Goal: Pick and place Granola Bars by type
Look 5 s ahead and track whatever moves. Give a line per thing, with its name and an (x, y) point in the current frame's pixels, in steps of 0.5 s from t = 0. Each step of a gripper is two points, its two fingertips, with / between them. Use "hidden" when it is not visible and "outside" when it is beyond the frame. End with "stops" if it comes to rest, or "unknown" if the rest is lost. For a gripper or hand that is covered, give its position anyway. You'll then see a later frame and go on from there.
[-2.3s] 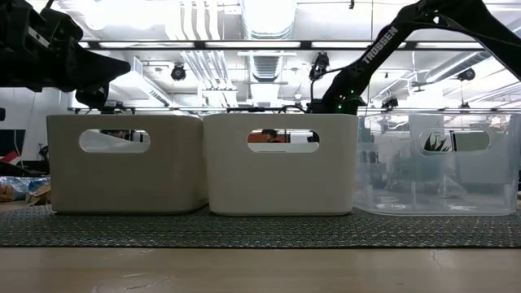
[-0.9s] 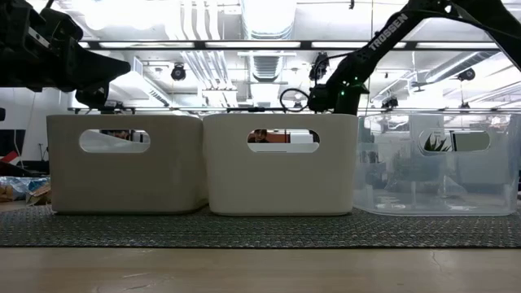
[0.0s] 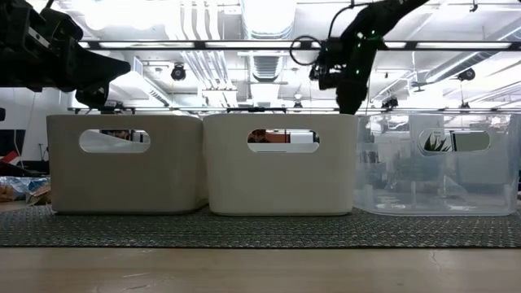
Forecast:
granola bar in red and pale multicoloured wrapper: hidden hidden (343, 102) (351, 93) (357, 57) (333, 38) (295, 28) (250, 27) (217, 48) (189, 72) (173, 88)
robot's right gripper: (339, 129)/(339, 129) (341, 109)/(340, 110) (342, 106)/(342, 107) (348, 94)/(347, 96) (352, 58)/(351, 62) (334, 39)/(333, 43) (286, 23)/(286, 28) (241, 22)/(241, 28) (207, 44)/(208, 50) (181, 67)/(182, 73) (165, 84)/(167, 89)

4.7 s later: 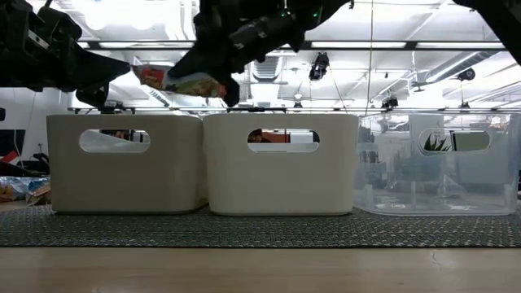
granola bar in red and pale multicoloured wrapper: (179, 81) (173, 90) (172, 95) (170, 102) (171, 110) (170, 112) (168, 111) stops
robot's right gripper: (171, 75)/(172, 81) (165, 84)/(167, 89) (164, 91)/(166, 96) (162, 96)/(164, 100) (166, 105)/(167, 110) (164, 107)/(166, 111) (163, 106)/(165, 110) (160, 102)/(162, 106) stops

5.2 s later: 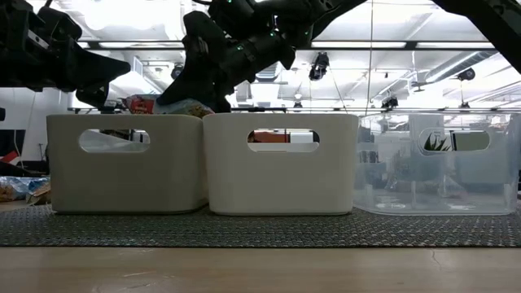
granola bar in red and pale multicoloured wrapper: (167, 108) (167, 109) (167, 109) (168, 110) (171, 114) (173, 117) hidden hidden hidden hidden hidden
robot's right gripper: (160, 102)/(162, 106) (160, 102)/(162, 106) (160, 102)/(162, 106) (160, 101)/(162, 106) (162, 105)/(164, 109) (165, 109)/(166, 113) (165, 110)/(167, 114) (165, 110)/(166, 114) (165, 109)/(167, 117) (164, 108)/(167, 115) (167, 79)/(168, 81)

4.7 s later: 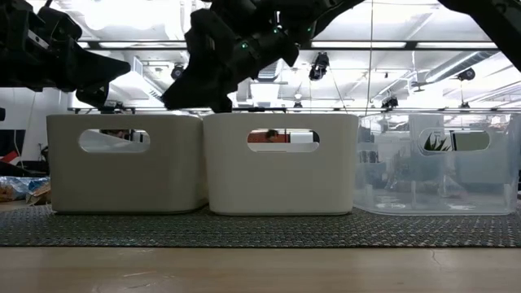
robot's right gripper: (164, 98)/(166, 104) (170, 67)/(171, 69) (194, 35)/(194, 37) (220, 49)/(220, 51) (252, 74)/(252, 75) (273, 99)/(273, 100) (285, 120)/(285, 121) (284, 131)/(285, 131) (282, 128)/(282, 128) (288, 150)/(288, 150) (288, 166)/(289, 167)

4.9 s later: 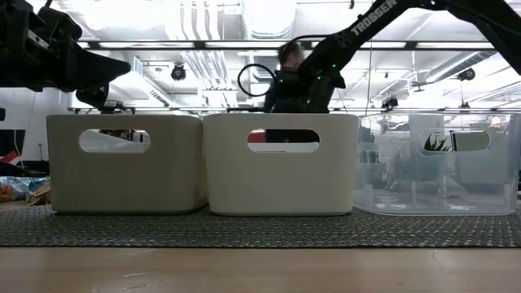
robot's right gripper: (289, 166)/(289, 166) (290, 168)/(292, 170) (286, 169)/(293, 171) (285, 170)/(293, 170) (286, 172)/(295, 173) (290, 179)/(298, 180) (296, 186)/(304, 186) (298, 190)/(306, 190) (301, 192)/(306, 192) stops

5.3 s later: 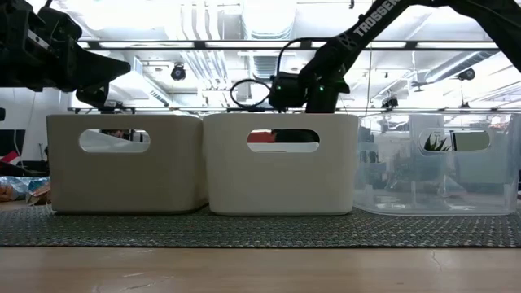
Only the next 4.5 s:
granola bar in red and pale multicoloured wrapper: hidden hidden (265, 130) (244, 99) (224, 73) (206, 61) (190, 67) (179, 86) (168, 105) (163, 105)
granola bar in blue and red wrapper: hidden hidden (269, 132) (246, 99) (224, 73) (206, 61) (190, 67) (179, 86) (168, 105) (163, 105)
robot's right gripper: (299, 189)/(302, 189) (289, 177)/(292, 177) (277, 141)/(279, 142) (250, 101)/(252, 104) (231, 73)/(232, 77) (220, 66)/(221, 71) (205, 73)/(206, 78) (193, 86)/(194, 90) (188, 123)/(190, 126) (184, 117)/(185, 121)

